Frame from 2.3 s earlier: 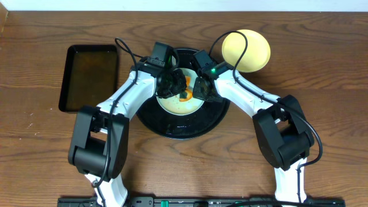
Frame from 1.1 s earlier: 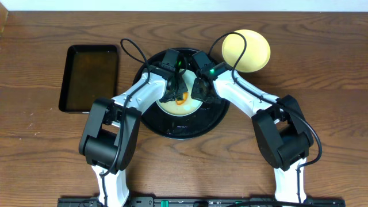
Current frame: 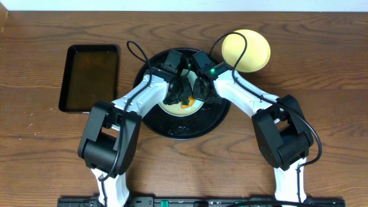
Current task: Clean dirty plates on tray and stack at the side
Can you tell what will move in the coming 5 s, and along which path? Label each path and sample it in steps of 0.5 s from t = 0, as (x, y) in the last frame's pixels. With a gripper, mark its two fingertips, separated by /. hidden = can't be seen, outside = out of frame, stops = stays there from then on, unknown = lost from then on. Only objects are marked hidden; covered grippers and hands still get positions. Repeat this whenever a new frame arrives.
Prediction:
pale green plate: (181, 93) (182, 93) (181, 93) (182, 87) (190, 81) (195, 82) (195, 82) (194, 83) (191, 84) (200, 75) (209, 72)
orange and green sponge: (185, 97) (176, 97) (163, 93) (145, 83) (118, 79) (110, 80) stops
robot's left gripper: (185, 96)/(185, 96) (178, 102)/(179, 102) (153, 91)/(154, 91) (136, 72)/(138, 71) (114, 76)/(115, 75) (104, 78)/(105, 77) stops
robot's right gripper: (205, 97)/(205, 97) (205, 97)/(205, 97) (205, 97)/(205, 97) (202, 87)/(202, 87) (208, 59)/(208, 59) (203, 57)/(205, 56) (211, 84)/(223, 86) (211, 90)/(220, 91) (217, 86)/(217, 86) (220, 52)/(220, 52) (203, 49)/(203, 49)

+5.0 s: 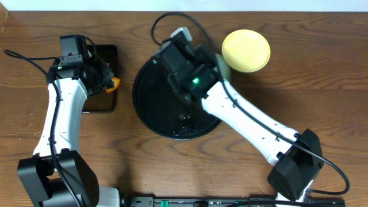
pale green plate: (209, 72) (217, 88) (215, 91) (215, 90) (214, 90) (210, 90) (209, 80) (205, 69) (201, 64) (204, 62) (219, 56)
robot's right gripper: (203, 49)/(203, 49) (206, 62)/(209, 60) (227, 80)/(250, 81) (229, 91)/(247, 96) (229, 94)/(235, 96) (232, 89)/(232, 89) (245, 63)/(245, 63) (223, 54)/(223, 54) (211, 47)/(211, 47) (212, 45)/(212, 45) (252, 47)/(252, 47)

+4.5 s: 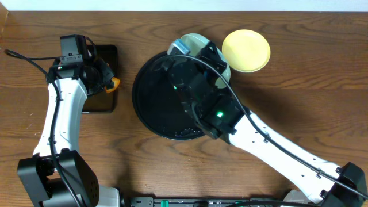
pale green plate: (204, 62) (219, 56) (228, 54) (238, 51) (246, 50) stops
orange and green sponge: (108, 81) (108, 81) (107, 80) (107, 80) (104, 81) (95, 86) (91, 88) stops
robot's left gripper: (105, 78)/(106, 77) (105, 78)/(106, 77) (105, 78)/(106, 77) (105, 78)/(106, 77) (100, 73)/(101, 72) (93, 79)/(97, 77) (88, 76)/(102, 66) (83, 70)/(102, 57) stops
robot's right gripper: (212, 45)/(212, 45) (252, 47)/(252, 47) (283, 46)/(283, 46) (267, 51)/(273, 55) (235, 60)/(248, 63) (185, 82)/(207, 76) (189, 78)/(214, 71) (243, 81)/(281, 74) (249, 96)/(286, 89) stops

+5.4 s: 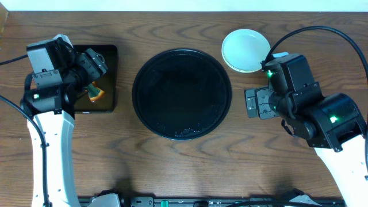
robot's left gripper: (83, 70)/(102, 57) (83, 70)/(102, 57) (83, 70)/(102, 57) (83, 70)/(102, 57) (83, 70)/(102, 57) (83, 70)/(102, 57) (83, 70)/(102, 57) (83, 70)/(102, 57) (83, 70)/(102, 57) (83, 70)/(102, 57) (94, 106)/(113, 93)
robot's right gripper: (249, 96)/(286, 89) (255, 98)/(294, 91) (281, 98)/(323, 97) (285, 104)/(318, 112) (282, 114)/(308, 123) (292, 111)/(316, 121) (286, 110)/(318, 116) (271, 117)/(304, 117) (269, 118)/(302, 116) stops

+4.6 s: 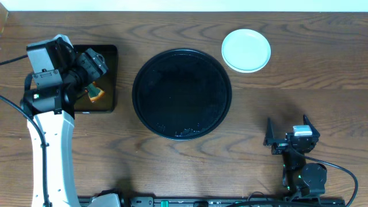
robot's left gripper: (83, 70)/(102, 57) (98, 112)/(118, 99) (107, 126)/(126, 117) (112, 126)/(132, 121) (112, 128)/(133, 123) (114, 129)/(135, 126) (112, 125)/(134, 123) (108, 120)/(131, 118) (110, 118)/(133, 118) stops

